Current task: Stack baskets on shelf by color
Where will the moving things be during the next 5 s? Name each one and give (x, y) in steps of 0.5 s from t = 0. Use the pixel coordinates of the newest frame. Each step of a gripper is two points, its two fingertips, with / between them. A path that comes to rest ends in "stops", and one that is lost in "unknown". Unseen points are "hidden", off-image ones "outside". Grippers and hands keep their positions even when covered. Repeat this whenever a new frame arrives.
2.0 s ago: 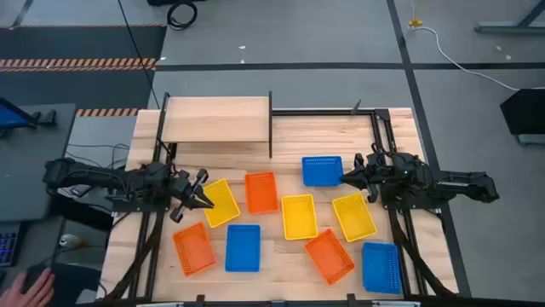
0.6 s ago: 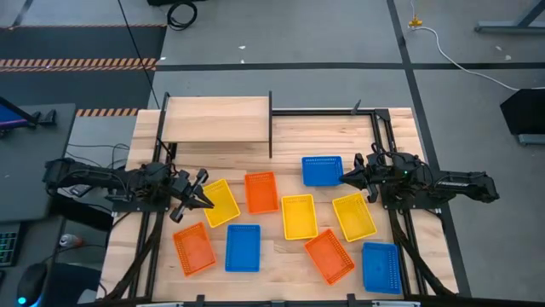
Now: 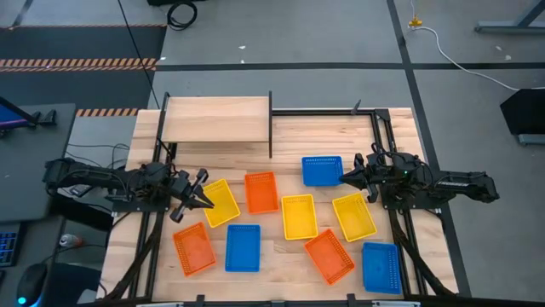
robot's left gripper: (215, 206)/(214, 208) (216, 199)/(215, 201) (226, 179)/(226, 181) (241, 161)/(240, 163) (255, 158)/(255, 159) (254, 151)/(255, 152) (253, 138)/(254, 140) (218, 180)/(225, 187) (220, 214)/(223, 226) (219, 220)/(223, 232) (222, 221)/(223, 223)
robot's right gripper: (339, 178)/(338, 178) (339, 178)/(338, 178) (339, 171)/(339, 171) (352, 149)/(352, 148) (326, 125)/(326, 124) (315, 103)/(315, 102) (310, 113)/(310, 112) (318, 158)/(321, 151) (324, 165)/(329, 155) (326, 177)/(330, 167) (324, 180)/(328, 170)

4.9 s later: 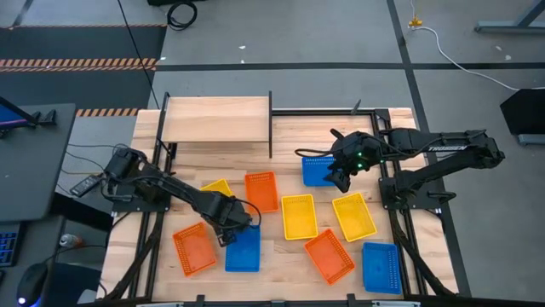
yellow plastic basket: (219, 203) (226, 187) (240, 152) (236, 123) (218, 111) (194, 115) (185, 117) (182, 116) (179, 115) stops
robot's left gripper: (220, 220)/(223, 226) (224, 206)/(224, 207) (240, 170)/(240, 170) (225, 134)/(225, 135) (212, 126)/(212, 126) (188, 137)/(188, 138) (181, 133)/(181, 135) (175, 130)/(175, 132) (172, 127)/(172, 129) (168, 132)/(168, 133) (165, 129)/(166, 134)
robot's right gripper: (323, 179)/(328, 169) (324, 180)/(328, 170) (322, 176)/(327, 165) (316, 171)/(320, 161) (315, 163)/(321, 154) (315, 163)/(321, 153) (315, 160)/(322, 151) (315, 161)/(322, 153) (316, 163)/(323, 154) (316, 165)/(322, 156) (316, 167)/(321, 158)

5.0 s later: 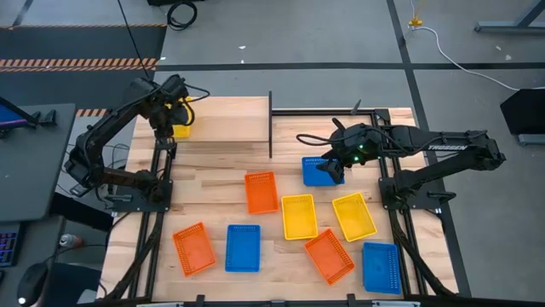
orange plastic basket: (261, 193) (261, 193) (261, 193) (261, 193) (261, 193) (251, 189) (239, 146) (223, 120) (214, 113) (209, 113) (209, 113)
robot's left gripper: (165, 129)/(166, 134) (181, 123)/(184, 128) (227, 170)/(229, 176) (263, 199)/(265, 208) (259, 207)/(261, 217) (247, 207)/(247, 208) (232, 169)/(232, 169) (217, 138)/(217, 138) (209, 128)/(209, 128) (203, 129)/(203, 130) (198, 122)/(197, 128)
robot's right gripper: (316, 167)/(321, 158) (316, 172)/(319, 163) (320, 177)/(322, 166) (337, 169)/(341, 160) (350, 161)/(354, 153) (351, 161)/(355, 153) (348, 154)/(354, 147) (343, 151)/(349, 143) stops

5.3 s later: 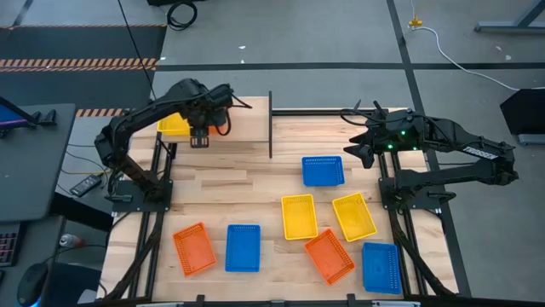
blue plastic basket: (243, 248) (243, 248) (243, 248) (243, 248) (243, 248) (243, 248) (243, 248) (243, 248) (243, 248) (251, 236) (262, 206)
robot's left gripper: (200, 123)/(200, 131) (203, 122)/(204, 130) (205, 125)/(205, 133) (208, 131)/(208, 132) (209, 133)/(209, 134) (229, 145)/(230, 149) (232, 200)/(233, 211) (243, 245)/(241, 261) (241, 261)/(241, 276) (248, 259)/(248, 260) (261, 212)/(261, 213)

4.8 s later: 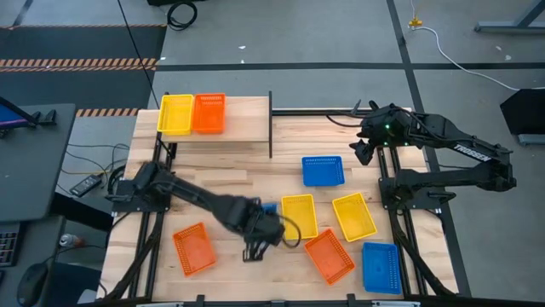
blue plastic basket: (260, 224) (266, 179) (261, 130) (243, 115) (250, 117) stops
robot's left gripper: (258, 233)/(258, 233) (261, 188)/(261, 188) (255, 143)/(255, 144) (239, 127)/(240, 128) (250, 130)/(250, 130) (246, 120)/(247, 127) (223, 111)/(226, 120) (213, 103)/(216, 110) (217, 106)/(218, 113) (220, 109)/(221, 116) (223, 107)/(223, 114)

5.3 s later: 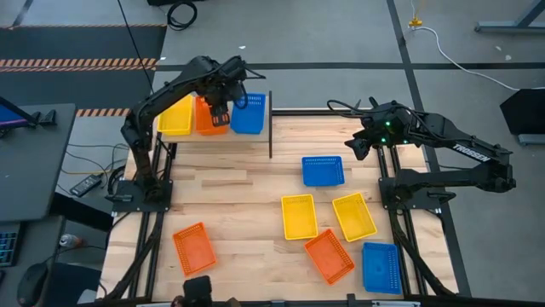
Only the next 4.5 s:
blue plastic basket: (323, 171) (323, 171) (323, 171) (323, 171) (319, 169) (298, 151) (280, 111) (267, 104) (257, 93) (251, 97)
robot's left gripper: (218, 103)/(220, 110) (230, 112)/(233, 119) (257, 126)/(262, 133) (264, 150)/(268, 158) (262, 152)/(265, 160) (267, 141)/(271, 148) (274, 123)/(278, 129) (277, 105)/(280, 111) (277, 105)/(281, 111) (277, 99)/(281, 105)
robot's right gripper: (344, 143)/(352, 136) (340, 156)/(349, 150) (311, 172)/(321, 171) (299, 178)/(309, 178) (297, 180)/(298, 180) (299, 159)/(299, 159) (293, 112)/(293, 111) (279, 115)/(279, 115) (271, 104)/(271, 103) (262, 108)/(263, 107)

